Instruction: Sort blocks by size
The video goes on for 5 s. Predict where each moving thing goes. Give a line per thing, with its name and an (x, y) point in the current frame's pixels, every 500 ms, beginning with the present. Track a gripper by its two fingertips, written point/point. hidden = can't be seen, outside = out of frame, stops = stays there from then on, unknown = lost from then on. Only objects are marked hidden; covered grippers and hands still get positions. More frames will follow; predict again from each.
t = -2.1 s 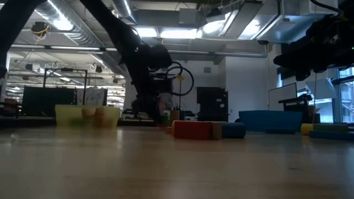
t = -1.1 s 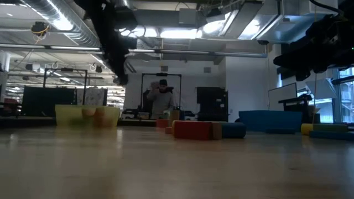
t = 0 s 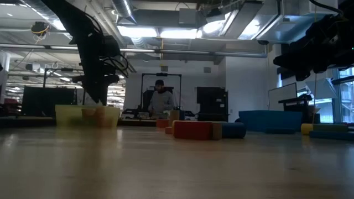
small red block: (162, 123) (162, 123) (162, 123) (162, 123) (162, 123) (163, 124) (154, 102) (128, 87) (105, 102) (102, 112) (102, 113)
robot's left gripper: (98, 102)/(103, 103) (129, 86)/(134, 85) (147, 99)/(151, 100) (163, 111)/(166, 113) (161, 122)/(164, 125) (163, 124)/(165, 126) (151, 101)/(153, 102) (119, 83)/(122, 84) (101, 104)/(105, 105) (100, 103)/(107, 104) (134, 82)/(139, 81)

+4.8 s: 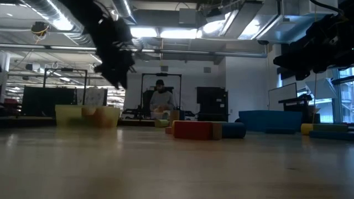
small brown block: hidden hidden hidden hidden hidden hidden hidden hidden (164, 75) (119, 92) (107, 102)
robot's left gripper: (119, 89)/(126, 89) (150, 76)/(155, 75) (181, 78)/(184, 78) (192, 102)/(194, 105) (188, 117)/(189, 121) (188, 122)/(188, 125) (190, 123)/(189, 123) (194, 108)/(194, 108) (161, 72)/(161, 72) (115, 87)/(116, 87) (106, 100)/(107, 101)

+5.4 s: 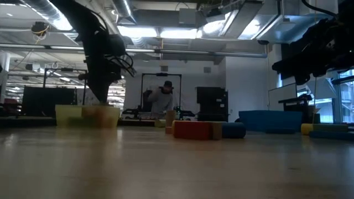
long red block: (193, 130) (193, 130) (193, 130) (193, 130) (193, 130) (193, 130) (187, 130) (178, 123) (166, 88) (146, 71) (114, 81)
long wooden block: (210, 130) (210, 130) (210, 130) (210, 130) (210, 130) (210, 130) (201, 129) (192, 128) (190, 128) stops
robot's left gripper: (101, 101)/(104, 102) (112, 82)/(117, 82) (146, 52)/(148, 48) (161, 61)/(162, 56) (181, 85)/(180, 81) (202, 98)/(201, 97) (197, 124)/(195, 125) (188, 130)/(186, 132) (181, 102)/(181, 102) (141, 65)/(140, 65) (109, 77)/(109, 77)
robot's right gripper: (274, 69)/(273, 70) (274, 69)/(273, 70) (274, 68)/(273, 70) (274, 60)/(273, 62) (274, 65)/(273, 66) (275, 68)/(274, 69) (275, 70)/(274, 71) (276, 72)/(275, 73) (276, 72)/(275, 73) (276, 72)/(275, 74) (276, 78)/(275, 79)

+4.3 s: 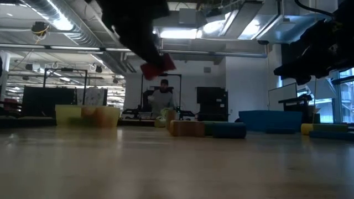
long red block: (158, 66) (127, 77) (95, 88) (83, 97) (83, 104) (83, 111) stops
robot's left gripper: (162, 67)/(161, 67) (120, 70)/(120, 70) (90, 88)/(91, 89) (85, 103)/(86, 104) (84, 108)/(88, 109) (109, 85)/(114, 85) (156, 70)/(157, 67) (186, 83)/(186, 81) (192, 105)/(194, 105) (184, 118)/(184, 121) (183, 123)/(184, 125)
robot's right gripper: (276, 72)/(275, 73) (276, 75)/(275, 76) (276, 78)/(275, 80) stops

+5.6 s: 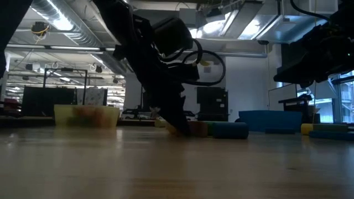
long wooden block: (191, 129) (161, 103) (130, 77) (95, 107) stops
olive green block: (330, 130) (330, 130) (330, 130) (330, 130) (330, 130) (330, 130) (330, 130) (330, 130) (329, 130) (328, 130) (324, 126)
robot's left gripper: (187, 130)/(188, 132) (167, 90)/(168, 90) (125, 80)/(127, 81) (98, 102)/(103, 103) (96, 100)/(104, 103) (127, 76)/(133, 74) (164, 62)/(167, 56) (163, 62)/(164, 55) (162, 62)/(162, 55) (161, 58)/(160, 51) (161, 58)/(160, 52)
robot's right gripper: (275, 79)/(275, 80) (276, 80)/(275, 81) (276, 80)/(275, 81) (276, 80)/(275, 81) (276, 80)/(275, 81) (278, 79)/(276, 81) (278, 74)/(274, 80) (314, 99)/(316, 101) (329, 120)/(331, 116) (324, 130)/(326, 126) (321, 135)/(323, 132)

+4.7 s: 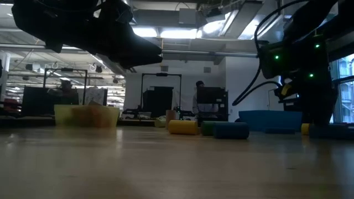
olive green block: (327, 130) (322, 124) (293, 105) (222, 78) (178, 75) (133, 72) (107, 76) (112, 83) (111, 90) (107, 111) (107, 111)
robot's left gripper: (161, 58)/(160, 52) (161, 58)/(160, 52) (161, 58)/(160, 52) (160, 59)/(159, 52) (137, 47)/(135, 37) (117, 1)/outside outside outside (114, 1)/outside (114, 3)/outside (113, 16)/(110, 4)
robot's right gripper: (324, 132)/(326, 128) (322, 134)/(322, 133) (293, 106)/(294, 105) (211, 72)/(212, 72) (166, 64)/(167, 65) (124, 68)/(126, 69) (104, 75)/(107, 76) (110, 81)/(112, 82) (106, 83)/(112, 85) (112, 64)/(120, 67) (160, 30)/(165, 34)

